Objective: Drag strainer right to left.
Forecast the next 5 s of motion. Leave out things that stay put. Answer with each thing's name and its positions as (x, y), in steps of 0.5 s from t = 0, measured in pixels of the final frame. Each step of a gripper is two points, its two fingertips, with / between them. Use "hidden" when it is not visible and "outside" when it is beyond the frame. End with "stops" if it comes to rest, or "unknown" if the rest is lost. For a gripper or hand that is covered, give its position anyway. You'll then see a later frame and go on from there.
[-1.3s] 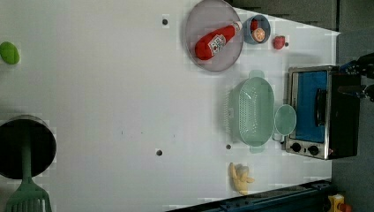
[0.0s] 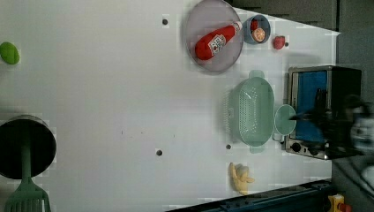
green oval strainer: (252, 111) (252, 111) (252, 111) (250, 110) (250, 110) (235, 113) (221, 116) (211, 116) (197, 114) (172, 114) (156, 115)
black robot gripper: (289, 118)/(303, 145) (266, 104)/(273, 130) (241, 104)/(244, 128) (237, 104)/(237, 127) (238, 101)/(237, 124) (223, 105)/(223, 129) (208, 109)/(208, 133) (197, 107)/(197, 131) (181, 103)/(182, 127) (153, 103)/(155, 128) (135, 104)/(137, 129)

